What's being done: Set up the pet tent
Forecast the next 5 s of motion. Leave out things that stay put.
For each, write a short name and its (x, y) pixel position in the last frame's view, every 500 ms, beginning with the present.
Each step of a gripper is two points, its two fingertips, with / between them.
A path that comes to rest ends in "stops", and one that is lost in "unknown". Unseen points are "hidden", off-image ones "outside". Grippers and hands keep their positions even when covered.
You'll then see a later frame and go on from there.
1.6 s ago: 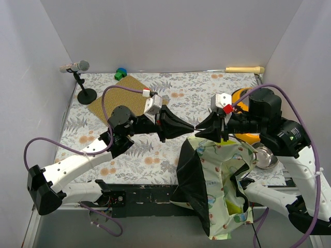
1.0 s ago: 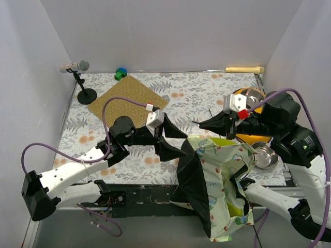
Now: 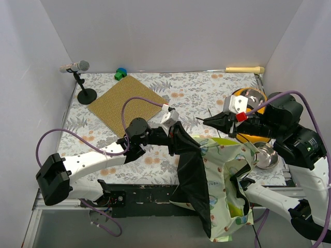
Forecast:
green patterned pet tent with black poles: (215, 184) (209, 183) (203, 182) (199, 182) stops
robot's left gripper: (202, 148)/(202, 150) (188, 146)/(188, 147) (186, 147)/(186, 148) stops
robot's right gripper: (202, 121)/(202, 121) (211, 129)/(211, 129) (206, 134)/(206, 134) (207, 140)/(207, 140) (205, 139)/(205, 139) (206, 140)/(206, 140) (205, 140)/(205, 140) stops

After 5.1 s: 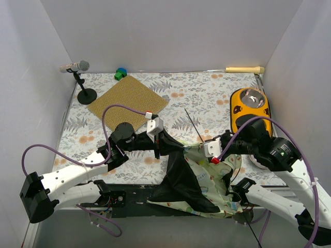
robot's left gripper: (184, 146)/(184, 148) (186, 146)/(186, 148) (188, 146)/(188, 147) (189, 146)/(189, 148) (189, 136)/(189, 147) (190, 138)/(190, 148) (192, 142)/(192, 146) (195, 144)/(196, 147) (190, 142)/(191, 144) (190, 145)/(190, 147) (195, 145)/(196, 148)
robot's right gripper: (205, 143)/(205, 143) (205, 143)/(205, 143) (204, 144)/(204, 144) (203, 143)/(203, 143) (202, 143)/(202, 143) (201, 141)/(201, 141) (199, 142)/(199, 142) (197, 145)/(197, 145) (203, 152)/(202, 144) (203, 146)/(203, 146) (204, 148)/(204, 148)

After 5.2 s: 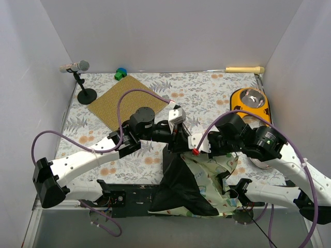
green patterned pet tent with black poles: (194, 181) (193, 181) (185, 190) (185, 174) (183, 143) (184, 117) (186, 97) (177, 106) (175, 95) (176, 99) (151, 95)
robot's left gripper: (197, 145)/(198, 149) (190, 139)/(190, 141) (175, 136)/(175, 138) (163, 121)/(163, 123) (159, 97)/(163, 108) (134, 70)/(155, 82) (165, 100)/(169, 122) (172, 111)/(172, 112) (166, 101)/(167, 102) (166, 83)/(167, 83) (148, 55)/(149, 56)
robot's right gripper: (203, 147)/(203, 147) (196, 146)/(195, 133) (203, 137)/(208, 119) (204, 136)/(213, 122) (200, 118)/(200, 118) (206, 74)/(206, 74) (194, 76)/(194, 76) (191, 84)/(191, 84) (207, 79)/(215, 76) (221, 94)/(232, 76) (217, 82)/(225, 66)

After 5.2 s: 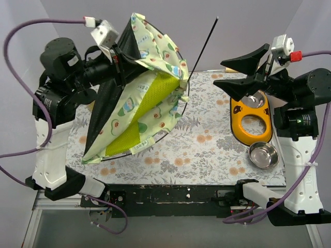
green patterned pet tent with black poles: (137, 93) (148, 101) (156, 102) (162, 107) (158, 108) (159, 91) (162, 95) (163, 102) (181, 122) (198, 133) (195, 133)
robot's left gripper: (148, 65)/(149, 66) (165, 83)/(166, 83) (168, 82)/(169, 82) (171, 88)/(171, 88) (167, 93)/(167, 94) (169, 88)/(169, 88) (169, 87)/(169, 88) (163, 78)/(163, 86) (157, 72)/(157, 86) (200, 79)/(199, 88) (202, 77)/(201, 85)
robot's right gripper: (214, 80)/(221, 62) (212, 71)/(220, 51) (205, 32)/(212, 20) (213, 12)/(213, 12) (196, 47)/(196, 47) (188, 85)/(188, 85) (193, 76)/(193, 76) (194, 65)/(194, 65) (193, 79)/(193, 79) (185, 89)/(185, 89) (183, 92)/(183, 92)

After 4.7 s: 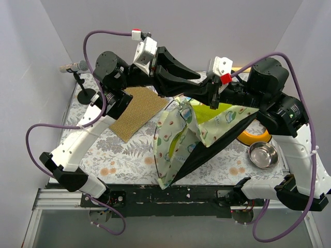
green patterned pet tent with black poles: (199, 133) (189, 132) (179, 130) (175, 125) (170, 124) (172, 117) (179, 117) (201, 123) (172, 123) (185, 120) (196, 117)
robot's left gripper: (201, 76)/(200, 84) (203, 79)/(202, 86) (194, 75)/(193, 77) (187, 69)/(187, 71) (186, 70)/(186, 72) (164, 30)/(169, 52) (123, 47)/(133, 54) (164, 109)/(164, 112) (140, 98)/(144, 103) (137, 84)/(143, 97) (175, 54)/(173, 83)
robot's right gripper: (183, 92)/(183, 92) (183, 92)/(183, 92) (184, 97)/(189, 83) (186, 84)/(193, 68) (178, 77)/(179, 76) (180, 60)/(180, 60) (203, 28)/(203, 28) (212, 16)/(212, 16) (198, 49)/(198, 49) (220, 37)/(220, 37) (200, 65)/(200, 65)

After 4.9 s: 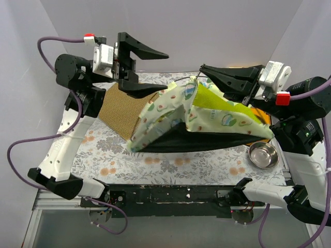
green patterned pet tent with black poles: (197, 118) (190, 107) (196, 100) (197, 99) (166, 87) (148, 81) (154, 86) (164, 97) (181, 108) (179, 108) (175, 111)
robot's left gripper: (168, 55)/(167, 84) (179, 76)/(182, 96) (182, 89)/(188, 103) (186, 91)/(193, 104) (161, 76)/(161, 77) (142, 78)/(142, 79) (148, 74)/(148, 75) (157, 84)/(157, 84) (153, 101)/(153, 101) (148, 104)/(149, 105) (144, 108)/(144, 110)
robot's right gripper: (201, 66)/(201, 66) (208, 50)/(208, 50) (202, 39)/(202, 39) (201, 36)/(201, 36) (194, 48)/(194, 48) (166, 62)/(166, 62) (159, 53)/(159, 53) (155, 60)/(155, 60) (154, 85)/(154, 85) (158, 88)/(158, 88) (157, 94)/(157, 94)

